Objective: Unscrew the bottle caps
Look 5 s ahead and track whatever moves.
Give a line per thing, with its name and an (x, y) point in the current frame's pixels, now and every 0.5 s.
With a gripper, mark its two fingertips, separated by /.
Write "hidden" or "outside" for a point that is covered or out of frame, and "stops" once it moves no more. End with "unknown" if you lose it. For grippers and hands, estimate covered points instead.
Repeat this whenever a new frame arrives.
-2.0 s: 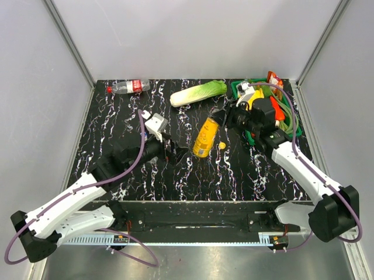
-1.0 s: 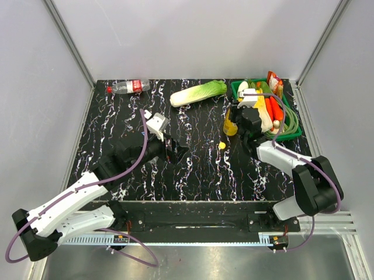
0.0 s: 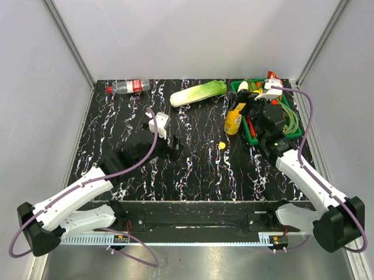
clear bottle with blue-green label: (147, 150) (147, 150) (147, 150) (148, 150) (152, 148) (168, 141) (183, 143) (189, 148) (189, 149) (186, 145) (188, 134)
robot's left gripper: (165, 137)/(183, 145) (149, 129)/(170, 133) (132, 138)/(151, 137) (141, 136)/(152, 136) (146, 135)/(152, 135) (157, 121)/(163, 122) (176, 122)/(181, 124) (185, 127)/(189, 130) (182, 125)/(189, 129) (153, 118)/(171, 125) (170, 133)/(181, 142)
robot's right gripper: (231, 92)/(251, 93) (221, 106)/(239, 105) (215, 112)/(232, 109) (214, 112)/(231, 110) (212, 115)/(228, 112) (193, 131)/(203, 120) (181, 145)/(189, 130) (180, 146)/(187, 132) (180, 146)/(184, 136) (178, 142)/(184, 134) (187, 115)/(191, 112)

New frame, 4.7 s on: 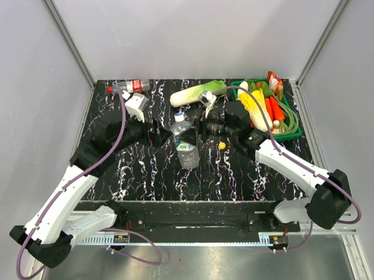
clear bottle with blue-green label: (185, 142) (190, 129) (193, 122) (194, 122) (191, 124) (182, 130) (183, 135) (186, 134) (190, 134) stops
robot's left gripper: (154, 125)/(172, 132) (177, 132)/(186, 142) (191, 131)/(195, 139) (197, 137)/(199, 143) (193, 139)/(197, 144) (172, 144)/(182, 150) (170, 149)/(182, 156) (172, 148)/(184, 155) stops
robot's right gripper: (177, 136)/(183, 129) (188, 113)/(190, 111) (189, 112)/(190, 109) (192, 110)/(193, 108) (192, 111)/(194, 108) (193, 111)/(198, 108) (190, 108)/(197, 110) (190, 110)/(195, 111) stops

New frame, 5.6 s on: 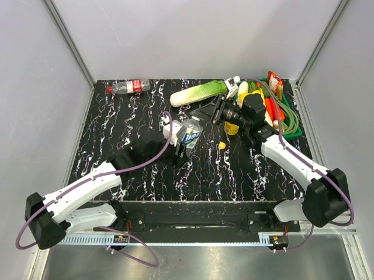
clear bottle with blue-green label: (189, 138) (189, 141) (188, 142) (188, 143) (184, 139) (185, 132) (190, 131) (192, 131) (193, 131) (193, 132) (192, 135)
robot's left gripper: (178, 150)/(188, 157) (186, 153)/(193, 160) (190, 158)/(193, 167) (190, 161)/(192, 171) (175, 150)/(184, 159) (172, 146)/(184, 154) (172, 145)/(185, 152) (175, 145)/(188, 152) (175, 144)/(188, 151) (176, 144)/(189, 151) (179, 148)/(191, 155)
robot's right gripper: (192, 113)/(194, 113) (191, 112)/(192, 110) (192, 116)/(192, 114) (194, 120)/(193, 117) (194, 115)/(195, 110) (193, 109)/(197, 108) (195, 109)/(199, 110) (194, 108)/(199, 109) (196, 107)/(198, 108) (196, 108)/(198, 108) (194, 110)/(196, 110)

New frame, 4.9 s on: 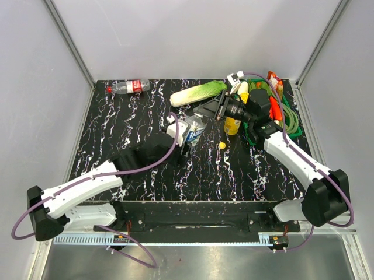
clear bottle with blue-green label: (192, 134) (191, 139) (195, 143) (199, 146) (200, 148) (193, 141) (187, 136) (191, 133) (191, 132) (191, 131) (192, 135)
robot's left gripper: (178, 147)/(190, 154) (185, 150)/(194, 158) (192, 154)/(196, 163) (201, 160)/(199, 170) (201, 160)/(199, 171) (189, 153)/(194, 162) (172, 150)/(184, 158) (173, 147)/(186, 155) (173, 145)/(186, 152) (173, 145)/(186, 152) (177, 148)/(190, 155)
robot's right gripper: (194, 110)/(196, 110) (194, 110)/(195, 109) (198, 112)/(197, 110) (204, 116)/(202, 112) (207, 121)/(203, 107) (205, 115)/(207, 103) (197, 112)/(203, 108) (195, 112)/(202, 112) stops

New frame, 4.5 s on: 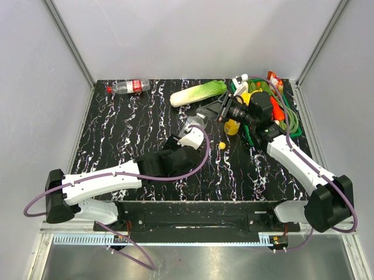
clear bottle with blue-green label: (191, 131) (192, 135) (194, 140) (198, 146) (201, 151) (200, 152) (194, 143) (193, 136) (192, 131) stops
robot's left gripper: (173, 145)/(186, 152) (177, 148)/(190, 155) (186, 151)/(194, 159) (198, 158)/(201, 169) (204, 164)/(203, 175) (200, 163)/(201, 174) (189, 153)/(196, 162) (176, 147)/(189, 155) (176, 144)/(190, 152) stops
robot's right gripper: (198, 110)/(200, 111) (197, 112)/(199, 112) (196, 112)/(196, 111) (203, 118)/(201, 114) (206, 122)/(202, 117) (209, 127)/(203, 110) (206, 115)/(208, 105) (199, 110)/(205, 107) (196, 110)/(202, 110) stops

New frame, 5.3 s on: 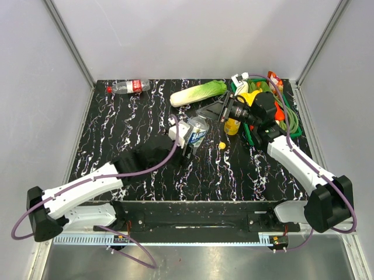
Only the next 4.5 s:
clear bottle with blue-green label: (195, 135) (196, 142) (198, 149) (199, 153) (197, 150) (194, 141) (190, 132) (189, 127) (191, 127) (193, 132)
robot's left gripper: (182, 147)/(194, 155) (192, 153)/(198, 162) (200, 162)/(198, 173) (200, 165)/(197, 175) (195, 161)/(196, 172) (181, 152)/(190, 161) (173, 144)/(187, 151) (175, 141)/(190, 148) (176, 141)/(190, 148) (180, 144)/(193, 152)
robot's right gripper: (197, 111)/(199, 111) (197, 114)/(197, 112) (205, 122)/(202, 118) (210, 131)/(200, 117) (214, 128)/(206, 110) (207, 111)/(211, 103) (201, 108)/(206, 105) (200, 107)/(202, 105) (199, 106)/(200, 105) (199, 107)/(200, 107)

